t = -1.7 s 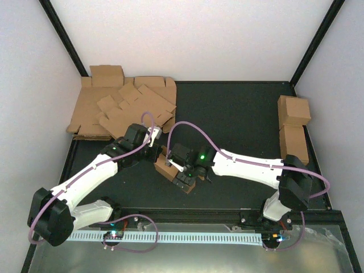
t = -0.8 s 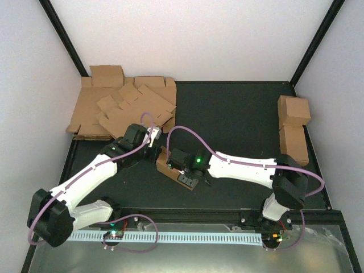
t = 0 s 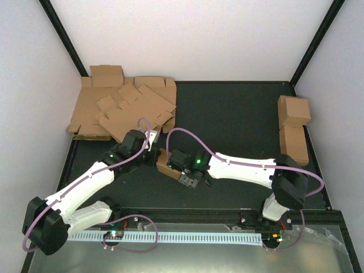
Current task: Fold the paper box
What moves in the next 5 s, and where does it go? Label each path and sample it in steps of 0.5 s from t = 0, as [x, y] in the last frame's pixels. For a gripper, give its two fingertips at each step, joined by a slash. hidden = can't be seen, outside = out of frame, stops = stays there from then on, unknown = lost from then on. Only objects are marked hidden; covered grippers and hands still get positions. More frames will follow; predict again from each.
left gripper: [163, 155]/[160, 162] [163, 156]/[160, 163] [163, 158]/[161, 164] [164, 159]/[162, 167] [165, 160]/[163, 168] [165, 160]/[163, 168] [165, 161]/[164, 169] [165, 162]/[164, 170] [165, 163]/[164, 171] [166, 163]/[165, 171] [168, 162]/[166, 170]
right gripper: [180, 178]/[191, 184] [180, 177]/[191, 183] [180, 175]/[191, 181] [181, 173]/[192, 180] [181, 172]/[192, 179] [182, 170]/[193, 177] [184, 171]/[194, 178] [182, 171]/[191, 178] [187, 168]/[195, 176] [198, 164]/[204, 173] [204, 162]/[208, 170]

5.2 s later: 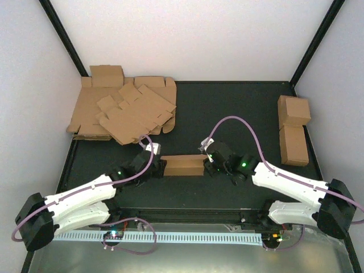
brown cardboard box: [183, 165] [184, 164] [184, 164] [184, 163] [185, 162] [186, 161] [188, 162] [189, 162] [190, 161] stops
left gripper: [167, 162]/[166, 169] [167, 159]/[166, 168] [166, 159]/[165, 167] [167, 158]/[166, 166] [168, 158]/[167, 166] [169, 156]/[168, 165] [171, 157]/[169, 165] [174, 154]/[172, 165] [178, 153]/[175, 164] stops

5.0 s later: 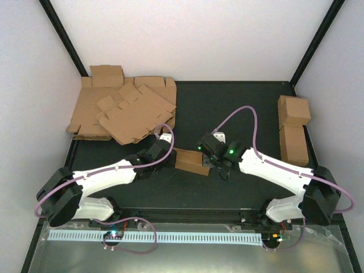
left gripper: [177, 153]/[175, 164] [177, 153]/[175, 164] [177, 153]/[175, 164] [177, 153]/[175, 164] [179, 155]/[177, 165] [180, 155]/[177, 166] [180, 155]/[177, 166] [175, 153]/[173, 161] [171, 151]/[169, 158] [169, 150]/[165, 164] [169, 148]/[165, 165]
right gripper: [203, 156]/[205, 166] [202, 155]/[202, 164] [201, 157]/[202, 166] [199, 159]/[201, 169] [202, 161]/[205, 172] [202, 165]/[205, 176] [206, 162]/[210, 173] [207, 162]/[213, 170] [209, 161]/[215, 168] [213, 161]/[218, 177] [212, 159]/[214, 178]

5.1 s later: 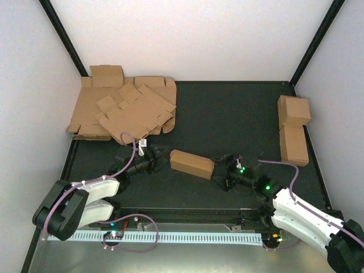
left gripper: [169, 148]/[165, 164] [171, 149]/[167, 163] [172, 149]/[169, 163] [173, 149]/[170, 162] [176, 146]/[171, 159] [176, 148]/[172, 161] [176, 151]/[173, 160] [175, 152]/[172, 158] [174, 150]/[171, 158] [175, 150]/[173, 157] [181, 151]/[180, 154]
right gripper: [211, 159]/[213, 177] [211, 158]/[212, 175] [211, 161]/[212, 174] [212, 163]/[213, 173] [212, 163]/[213, 172] [212, 163]/[213, 172] [212, 163]/[214, 172] [212, 161]/[215, 171] [213, 158]/[216, 169] [212, 156]/[215, 165] [209, 157]/[210, 160]

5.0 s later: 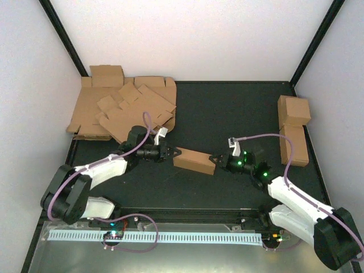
brown cardboard box: [195, 161] [195, 160] [195, 161] [194, 161] [194, 161] [194, 161] [194, 162] [195, 169] [196, 173] stops
left gripper: [181, 151]/[181, 154] [180, 156]/[180, 158] [180, 153]/[180, 156] [180, 151]/[180, 153] [181, 150]/[180, 152] [177, 145]/[176, 148] [178, 148]/[177, 151] [177, 168]/[176, 171] [175, 177]/[175, 180] [178, 173]/[178, 175] [177, 170]/[177, 173]
right gripper: [209, 157]/[210, 160] [208, 161]/[208, 164] [208, 158]/[208, 161] [208, 155]/[209, 158] [208, 157]/[208, 159] [212, 152]/[213, 154] [212, 155]/[213, 157] [212, 171]/[212, 174] [212, 175]/[213, 177] [211, 172]/[211, 174] [210, 172]/[210, 175]

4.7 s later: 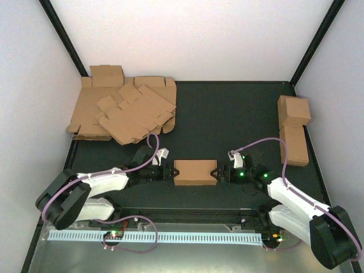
brown cardboard box: [196, 172] [195, 172] [195, 173] [196, 172] [196, 171] [205, 159] [237, 151] [275, 145] [300, 138] [301, 137] [301, 136]
left gripper: [179, 171]/[179, 173] [176, 169]/[175, 172] [176, 169]/[176, 172] [176, 170]/[176, 173] [176, 171]/[176, 173] [175, 161]/[174, 163] [175, 160]/[175, 162] [176, 162]/[176, 164] [177, 164]/[177, 166] stops
right gripper: [210, 172]/[210, 175] [209, 172]/[209, 175] [209, 169]/[209, 171] [210, 169]/[210, 171] [210, 169]/[210, 171] [218, 161]/[221, 167] [244, 153]/[247, 160] [276, 146]/[277, 153] [297, 139]/[298, 146] [299, 139]/[299, 146] [301, 138]/[300, 145]

